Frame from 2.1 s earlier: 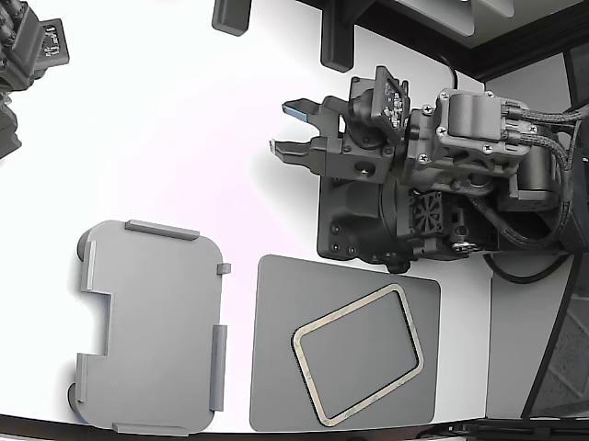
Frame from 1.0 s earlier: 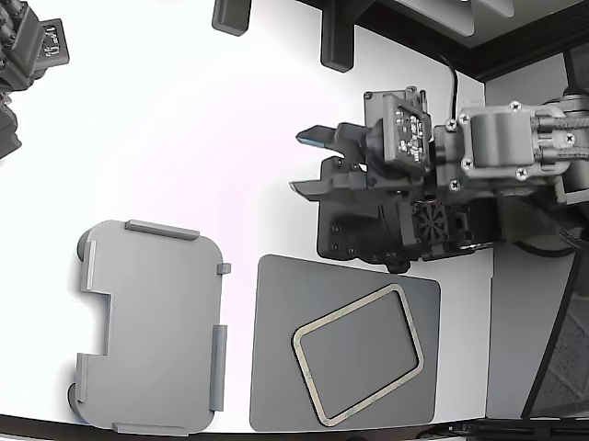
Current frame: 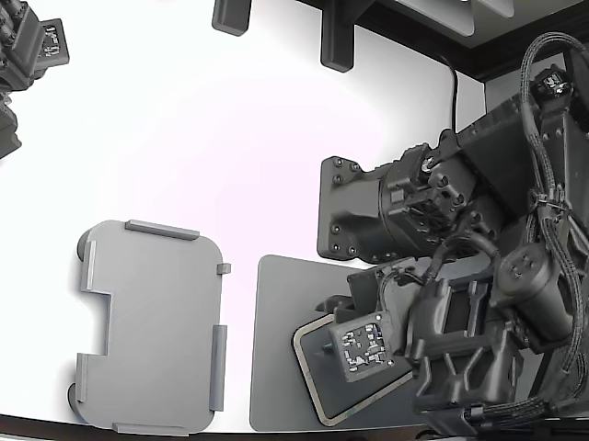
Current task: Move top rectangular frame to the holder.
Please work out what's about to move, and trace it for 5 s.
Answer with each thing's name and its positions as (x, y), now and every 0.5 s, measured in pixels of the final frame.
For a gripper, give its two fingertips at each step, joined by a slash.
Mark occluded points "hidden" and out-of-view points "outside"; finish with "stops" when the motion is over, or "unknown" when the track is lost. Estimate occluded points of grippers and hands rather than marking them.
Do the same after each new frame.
beige rectangular frame: (359, 354) (359, 354) (359, 354) (359, 354) (359, 354) (362, 364) (366, 381) (302, 394) (206, 366) (149, 343) (144, 338)
black two-finger gripper: (323, 348)/(316, 309) (332, 340)/(322, 305) (333, 336)/(323, 305) (330, 334)/(319, 308) (327, 327)/(318, 310) (329, 329)/(322, 319) (336, 340)/(331, 332) (303, 332)/(303, 324) (241, 312)/(245, 305) (197, 303)/(200, 297) (193, 301)/(196, 295)

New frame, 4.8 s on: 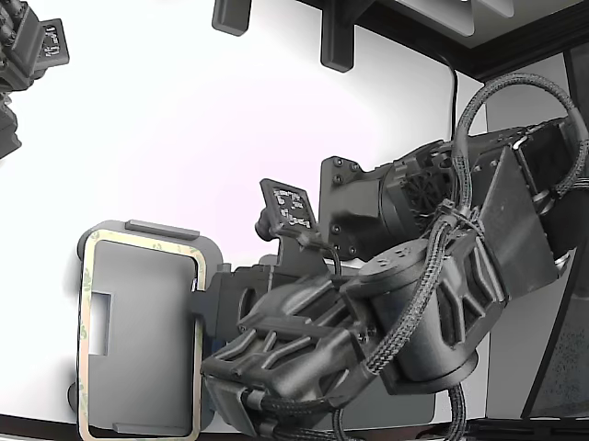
beige rectangular frame: (142, 339) (148, 335) (155, 329) (158, 325) (158, 326) (157, 327) (156, 328) stops
black two-finger gripper: (190, 302)/(193, 296) (197, 300)/(201, 293) (205, 295)/(208, 288) (207, 292)/(211, 285) (206, 293)/(209, 286) (205, 294)/(208, 287) (203, 295)/(207, 288) (202, 272)/(211, 261) (201, 232)/(218, 216) (201, 192)/(224, 172) (266, 114)/(262, 144)

